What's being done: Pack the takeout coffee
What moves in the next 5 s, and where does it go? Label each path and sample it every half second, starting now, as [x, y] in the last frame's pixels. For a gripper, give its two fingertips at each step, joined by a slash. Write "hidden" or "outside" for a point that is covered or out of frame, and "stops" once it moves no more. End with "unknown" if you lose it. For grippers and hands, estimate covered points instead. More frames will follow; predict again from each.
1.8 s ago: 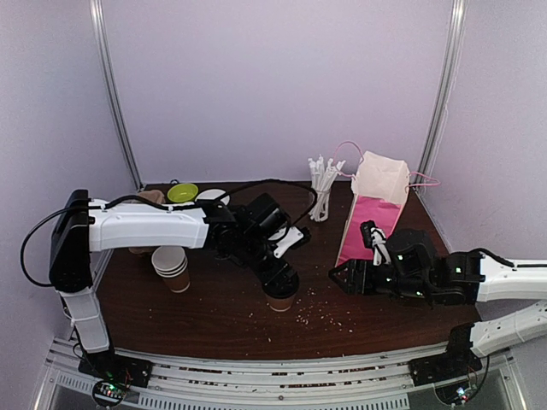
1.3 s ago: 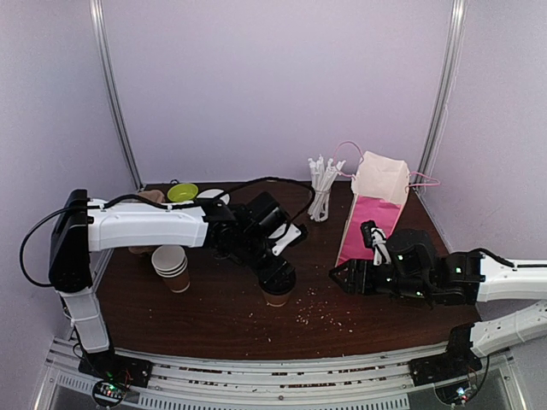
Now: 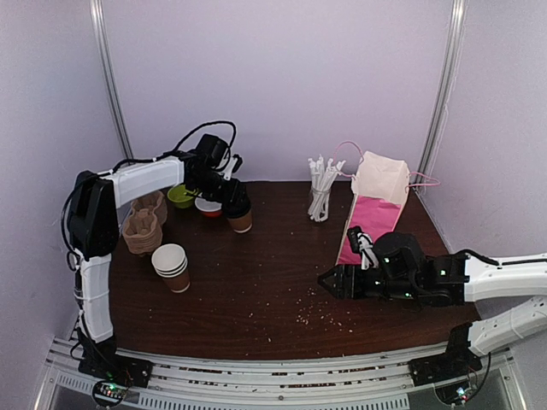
stack of paper cups: [171, 267] [171, 267] [171, 267] [171, 267] [170, 267] [168, 267] [155, 270] [139, 273] [130, 274] [124, 276] [125, 276]
robot's left gripper: [228, 199]/[246, 202] [228, 203]/[250, 207] [218, 194]/[245, 200] [227, 257]/[245, 263] [229, 270]/[235, 271] [201, 268]/[211, 269] [185, 270]/[198, 270] [163, 279]/[176, 278] [154, 282]/[167, 282] [144, 286]/[157, 285] [163, 259]/[191, 259]
robot's right gripper: [319, 280]/[339, 280] [317, 281]/[337, 281] [316, 277]/[336, 276] [319, 270]/[339, 270] [319, 265]/[338, 266] [319, 263]/[338, 265] [318, 263]/[337, 265] [318, 265]/[336, 267] stops

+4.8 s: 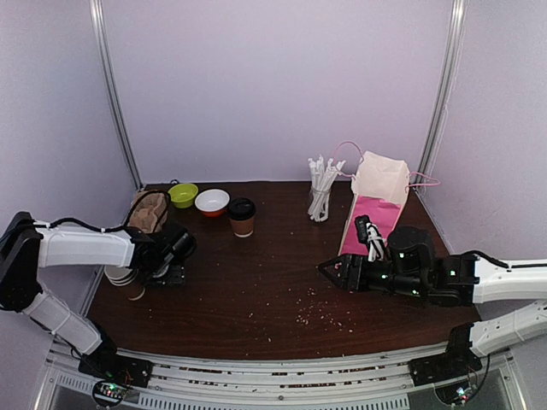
stack of pulp cup carriers: [145, 223] [145, 223] [145, 223] [145, 223] [142, 226] [162, 223] [196, 245] [229, 270] [239, 284] stops
single pulp cup carrier: [144, 216] [144, 216] [144, 216] [144, 216] [141, 219] [161, 217] [194, 238] [228, 264] [238, 278] stops
robot's left gripper: [152, 275]/[177, 275] [152, 214]/[180, 211] [135, 222]/[161, 220] [141, 231]/[159, 230] [148, 231]/[153, 231] [164, 229]/[170, 230] [188, 246]/[195, 248] [231, 294]/[236, 297] [228, 274]/[259, 295] [235, 260]/[253, 271] [251, 263]/[262, 272]
robot's right gripper: [320, 268]/[338, 269] [320, 269]/[338, 270] [319, 268]/[338, 268] [318, 266]/[336, 266] [318, 267]/[337, 268] [318, 263]/[336, 264] [316, 256]/[335, 256] [310, 260]/[331, 259] [309, 262]/[330, 260] [291, 264]/[308, 266] [288, 273]/[303, 276]

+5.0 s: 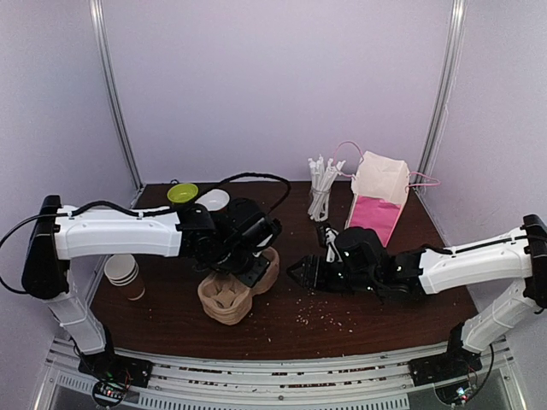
robot's left gripper: [250, 263]/[262, 272] [257, 260]/[271, 272] [258, 262]/[271, 272] [263, 262]/[270, 267] [268, 263]/[269, 263] [263, 258]/[273, 267] [266, 263]/[270, 267] stops
robot's right gripper: [288, 272]/[303, 275] [281, 279]/[296, 285] [278, 273]/[291, 284] [277, 273]/[289, 285] [278, 268]/[290, 282] [278, 266]/[290, 281] [284, 271]/[295, 285] [279, 261]/[291, 279] [277, 262]/[286, 280] [284, 272]/[294, 289] [281, 255]/[289, 273]

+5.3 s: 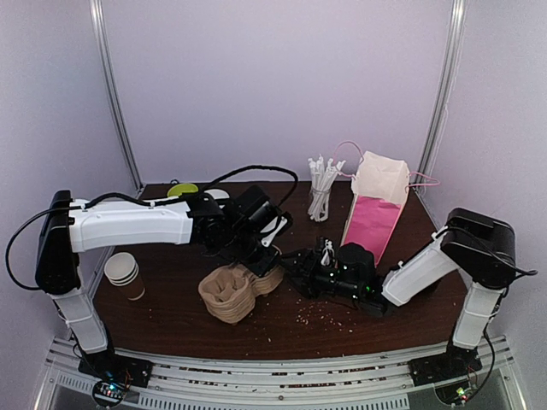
robot's left gripper: [269, 263]/[272, 266] [269, 263]/[272, 266] [269, 263]/[272, 265] [270, 263]/[272, 265] [269, 263]/[271, 265] [265, 263]/[267, 264] [262, 258]/[264, 259] [265, 260]/[267, 261] [266, 260]/[269, 262] [263, 255]/[279, 266] [262, 257]/[276, 266]
robot's right gripper: [278, 258]/[285, 275] [279, 259]/[286, 277] [281, 260]/[287, 278] [279, 260]/[284, 277] [278, 263]/[283, 278] [276, 263]/[281, 277] [276, 272]/[282, 285] [282, 261]/[291, 279] [280, 257]/[289, 275] [278, 257]/[287, 276] [282, 262]/[290, 280]

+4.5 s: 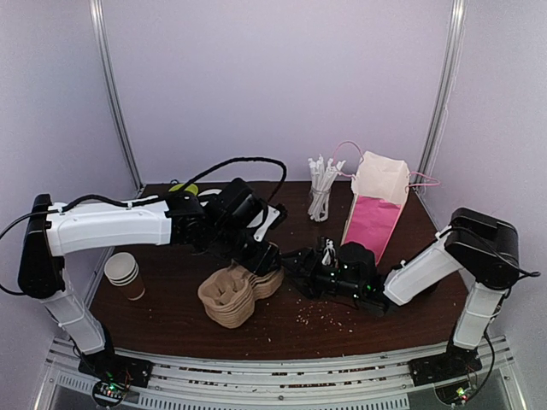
robot's left gripper: [263, 255]/[279, 265] [262, 258]/[276, 267] [265, 262]/[276, 271] [267, 264]/[275, 269] [266, 263]/[276, 270] [266, 262]/[277, 271] [269, 260]/[278, 267] [266, 260]/[278, 269] [263, 259]/[279, 272] [262, 263]/[273, 274] [262, 265]/[266, 269]
robot's right gripper: [278, 258]/[287, 276] [282, 262]/[290, 280] [282, 261]/[291, 280] [284, 261]/[292, 279] [284, 263]/[291, 282] [279, 262]/[286, 281] [275, 264]/[282, 283] stops

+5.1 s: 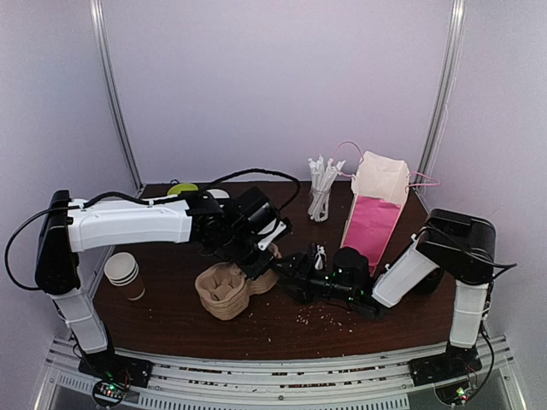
stack of pulp cup carriers: [238, 281] [238, 280] [237, 280] [230, 279] [218, 280] [213, 281] stops
single pulp cup carrier: [237, 272] [235, 263] [231, 239] [213, 215] [204, 208] [212, 209] [226, 221] [253, 265] [276, 303] stops
robot's left gripper: [262, 265]/[265, 268] [255, 254]/[258, 256] [245, 223]/[247, 224] [220, 192]/[222, 193] [200, 190]/[202, 191] [199, 195]/[202, 196] [251, 203]/[252, 204] [289, 263]/[291, 266] [303, 289]/[310, 298] [262, 262]/[286, 281] [181, 243]/[215, 250]
robot's right gripper: [271, 263]/[278, 282] [272, 266]/[279, 284] [266, 267]/[276, 285] [251, 263]/[262, 282] [225, 257]/[235, 276] [221, 255]/[240, 275] [288, 260]/[317, 268] [354, 250]/[380, 258] [361, 248]/[388, 256] [353, 251]/[381, 256] [331, 259]/[359, 261]

